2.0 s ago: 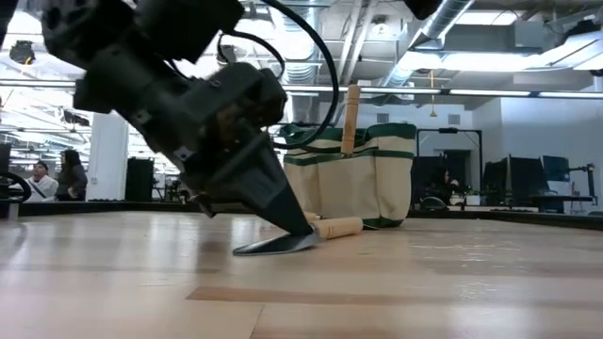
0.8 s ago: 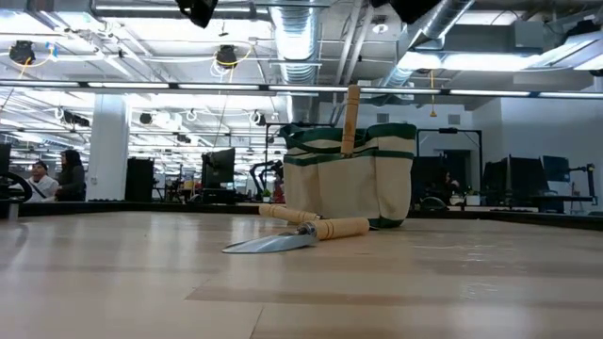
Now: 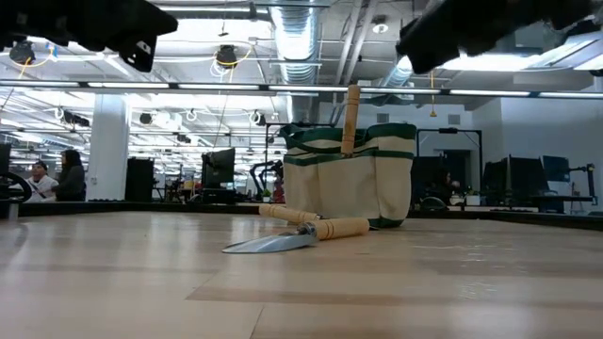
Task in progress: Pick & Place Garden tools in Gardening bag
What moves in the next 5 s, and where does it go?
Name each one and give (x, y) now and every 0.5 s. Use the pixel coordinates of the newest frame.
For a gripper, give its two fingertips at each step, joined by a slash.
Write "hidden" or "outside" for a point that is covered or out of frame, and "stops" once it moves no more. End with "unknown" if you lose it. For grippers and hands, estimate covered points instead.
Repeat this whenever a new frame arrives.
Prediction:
wide trowel with wooden handle: (297, 235) (297, 235) (297, 235) (297, 235) (297, 235) (298, 234) (309, 224) (337, 127) (349, 92) (356, 63) (356, 62)
robot's left gripper: (176, 23)/(176, 23) (175, 29)/(175, 29) (176, 29)/(175, 29) (176, 30)/(176, 30) (176, 30)/(176, 30) (176, 30)/(176, 30) (176, 30)/(176, 30) (176, 30)/(176, 30) (186, 35)/(186, 35) (210, 73)/(210, 73) (218, 83)/(218, 83)
robot's right gripper: (398, 44)/(398, 44) (390, 142)/(390, 142) (364, 174)/(364, 174) (358, 200)/(353, 196) (357, 225)/(337, 213) (362, 244)/(348, 238) (363, 223)/(356, 220) (374, 134)/(371, 132) (382, 60)/(380, 60) (397, 78)/(396, 77) (391, 54)/(389, 52)

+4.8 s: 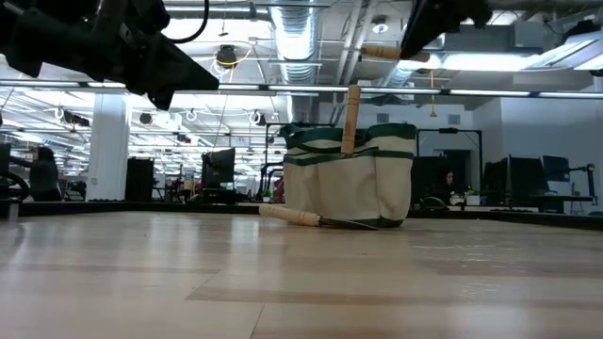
wide trowel with wooden handle: (358, 51) (353, 78) (340, 93) (332, 101) (336, 117) (333, 126) (329, 130) (326, 131) (325, 130) (322, 129) (320, 128)
robot's left gripper: (218, 84)/(218, 84) (218, 84)/(218, 84) (218, 86)/(218, 86) (217, 89)/(217, 89) (217, 89)/(217, 89) (217, 89)/(217, 89) (218, 88)/(218, 88) (245, 103)/(245, 103) (279, 128)/(279, 128) (291, 142)/(291, 142) (290, 148)/(290, 148)
robot's right gripper: (399, 59)/(398, 57) (386, 68)/(383, 66) (369, 77)/(364, 74) (358, 81)/(353, 79) (363, 95)/(358, 93) (358, 109)/(353, 107) (355, 113)/(351, 110) (353, 113)/(348, 110) (349, 112)/(345, 110) stops

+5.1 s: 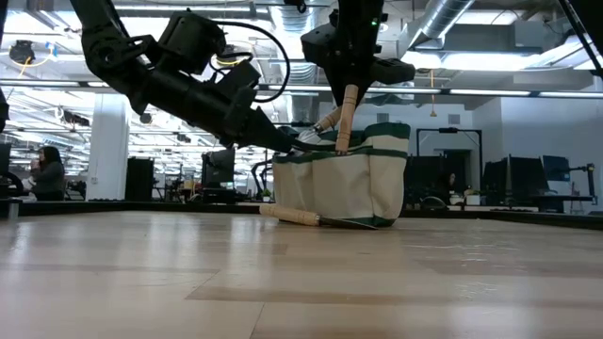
wide trowel with wooden handle: (319, 128) (316, 132) (315, 130) (315, 131) (315, 131) (315, 131) (315, 131) (313, 129) (312, 127) (312, 131) (312, 137)
garden tool with wooden handle: (341, 146) (341, 146) (341, 146) (341, 146) (341, 146) (341, 146) (341, 146) (341, 146) (343, 146) (350, 148) (353, 150)
robot's left gripper: (290, 148)/(290, 148) (289, 168)/(289, 168) (292, 164)/(292, 164) (310, 133)/(310, 133) (310, 95)/(310, 94) (310, 113)/(311, 113) (309, 115)/(309, 115) (308, 114)/(308, 114) (308, 114)/(308, 114) (308, 113)/(308, 112) (304, 97)/(304, 97)
robot's right gripper: (347, 112)/(341, 108) (347, 111)/(341, 107) (350, 108)/(339, 100) (362, 64)/(361, 64) (355, 47)/(355, 47) (358, 98)/(358, 98) (359, 109)/(359, 109) (345, 119)/(345, 119) (326, 97)/(326, 97) (310, 99)/(310, 99) (308, 100)/(308, 100)

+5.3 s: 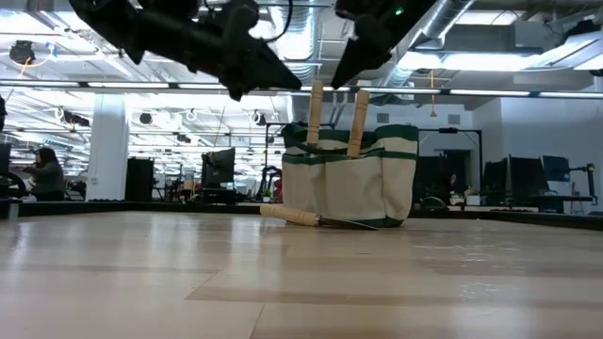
wide trowel with wooden handle: (313, 140) (313, 140) (313, 142) (313, 145) (321, 148) (330, 152) stops
garden tool with wooden handle: (353, 150) (353, 150) (352, 149) (351, 149) (335, 150) (320, 152) stops
robot's left gripper: (301, 85)/(301, 85) (285, 130)/(285, 130) (296, 134)/(296, 134) (297, 169)/(297, 169) (306, 152)/(306, 152) (329, 167)/(329, 167) (331, 162)/(331, 162) (318, 156)/(318, 156) (273, 113)/(273, 113) (258, 142)/(258, 142) (276, 185)/(273, 189)
robot's right gripper: (329, 85)/(329, 85) (390, 116)/(390, 116) (393, 143)/(393, 143) (389, 141)/(389, 141) (382, 130)/(382, 130) (377, 121)/(377, 121) (375, 115)/(375, 115) (379, 116)/(379, 116) (386, 76)/(386, 76) (393, 52)/(393, 52) (397, 47)/(397, 47)

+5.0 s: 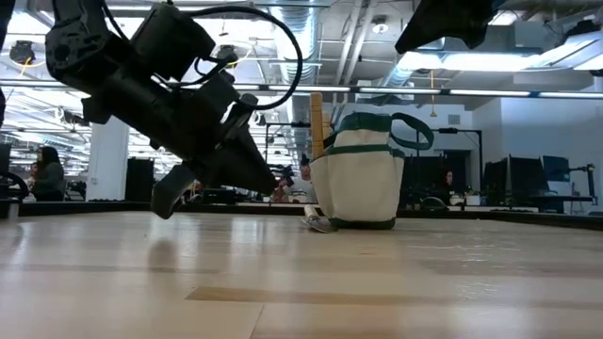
narrow trowel with wooden handle: (317, 219) (317, 219) (317, 219) (317, 219) (317, 219) (317, 219) (317, 219) (320, 220) (310, 220) (287, 219) (276, 220)
robot's left gripper: (276, 185)/(273, 189) (289, 177)/(282, 190) (308, 200)/(301, 212) (285, 201)/(278, 209) (293, 193)/(292, 194) (278, 219)/(277, 220) (299, 199)/(298, 199) (320, 193)/(320, 193) (317, 228)/(316, 228) (256, 221)/(255, 221) (230, 205)/(229, 205)

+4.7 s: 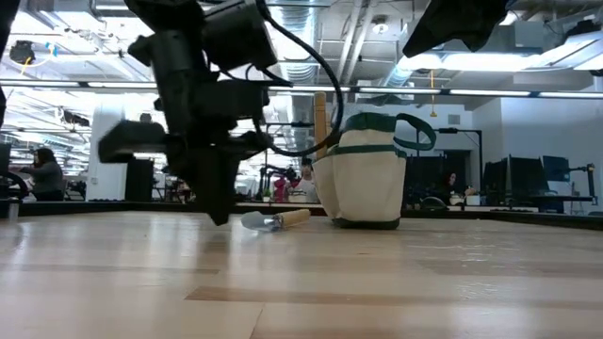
narrow trowel with wooden handle: (276, 220) (276, 220) (275, 220) (256, 219) (237, 218) (236, 218) (236, 218) (236, 218) (234, 218) (252, 219) (240, 205)
robot's left gripper: (222, 221)/(222, 221) (274, 185)/(274, 185) (285, 196)/(285, 196) (278, 235)/(278, 235) (270, 184)/(270, 184) (228, 184)/(228, 184) (238, 202)/(233, 205) (257, 196)/(242, 205) (260, 216)/(247, 223) (257, 214)/(252, 217) (246, 200)/(242, 203)
robot's right gripper: (404, 51)/(404, 51) (405, 50)/(405, 50) (410, 44)/(410, 44) (408, 42)/(408, 42) (408, 42)/(408, 42) (414, 39)/(414, 39) (409, 39)/(409, 39) (408, 40)/(408, 40) (404, 46)/(404, 46) (405, 46)/(405, 46) (421, 40)/(421, 40)

